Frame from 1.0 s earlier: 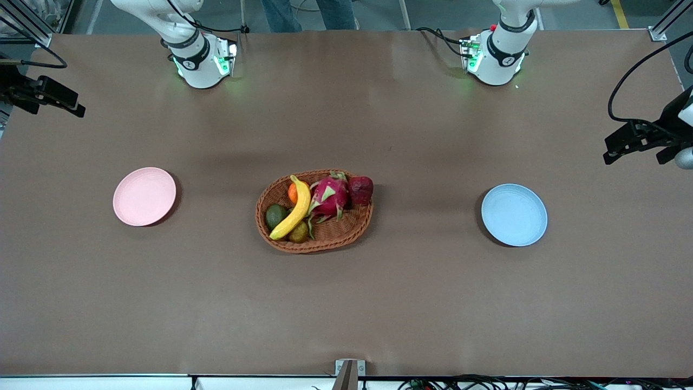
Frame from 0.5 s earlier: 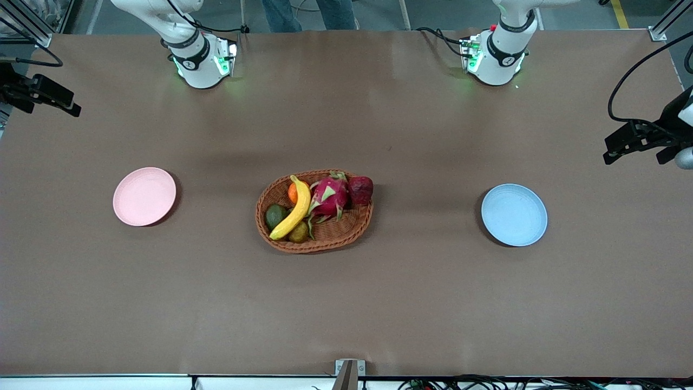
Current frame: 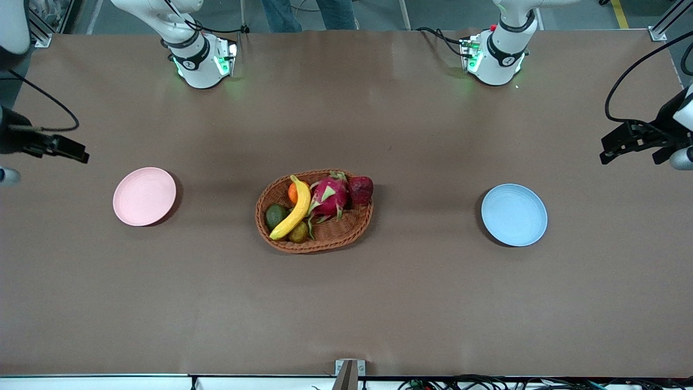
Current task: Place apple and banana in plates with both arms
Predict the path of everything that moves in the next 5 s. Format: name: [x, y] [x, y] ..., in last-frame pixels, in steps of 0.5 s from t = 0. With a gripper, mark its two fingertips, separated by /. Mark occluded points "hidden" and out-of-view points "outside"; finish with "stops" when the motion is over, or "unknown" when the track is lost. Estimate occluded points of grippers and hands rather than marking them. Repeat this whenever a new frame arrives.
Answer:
yellow banana: [296, 210] [296, 210] [296, 210] [296, 210] [290, 211] [257, 214] [180, 214] [137, 203] [132, 197] [138, 197] [139, 197]
dark red apple: [361, 191] [361, 191] [361, 191] [361, 191] [361, 191] [361, 191] [362, 192] [388, 198] [470, 208] [516, 210] [516, 210]
robot's left gripper: [604, 160]/[652, 160] [522, 169]/[561, 172] [425, 178]/[459, 175] [373, 182]/[403, 177] [358, 189]/[386, 182] [350, 184]/[377, 178] [351, 187]/[370, 180] [365, 191]/[385, 182] [461, 202]/[484, 195] [513, 205]/[536, 201] [509, 206]/[530, 202]
robot's right gripper: [44, 154]/[86, 159] [132, 182]/[166, 193] [249, 212]/[272, 232] [287, 209]/[307, 228] [291, 215]/[299, 222] [257, 219]/[266, 227] [173, 218]/[184, 223] [132, 203]/[142, 206] [128, 197]/[137, 199] [136, 197]/[145, 199] [127, 201]/[149, 204]

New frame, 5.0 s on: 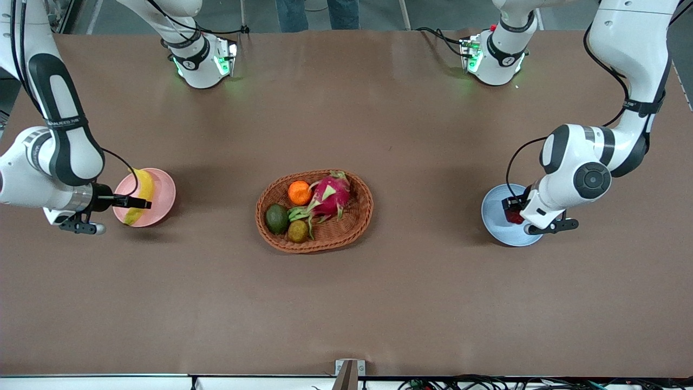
robot's left gripper: [509, 206]/[530, 202] [507, 204]/[531, 200] [535, 200]/[570, 197] [609, 168]/[652, 166] [621, 156]/[669, 154] [616, 152]/[663, 151] stops
robot's right gripper: [126, 202]/[149, 205] [115, 198]/[145, 200] [90, 190]/[124, 193] [63, 187]/[100, 192] [65, 184]/[105, 188] [63, 175]/[104, 178] [61, 155]/[101, 157] [57, 131]/[96, 134] [52, 127]/[92, 130] [40, 122]/[82, 125] [41, 119]/[82, 122]

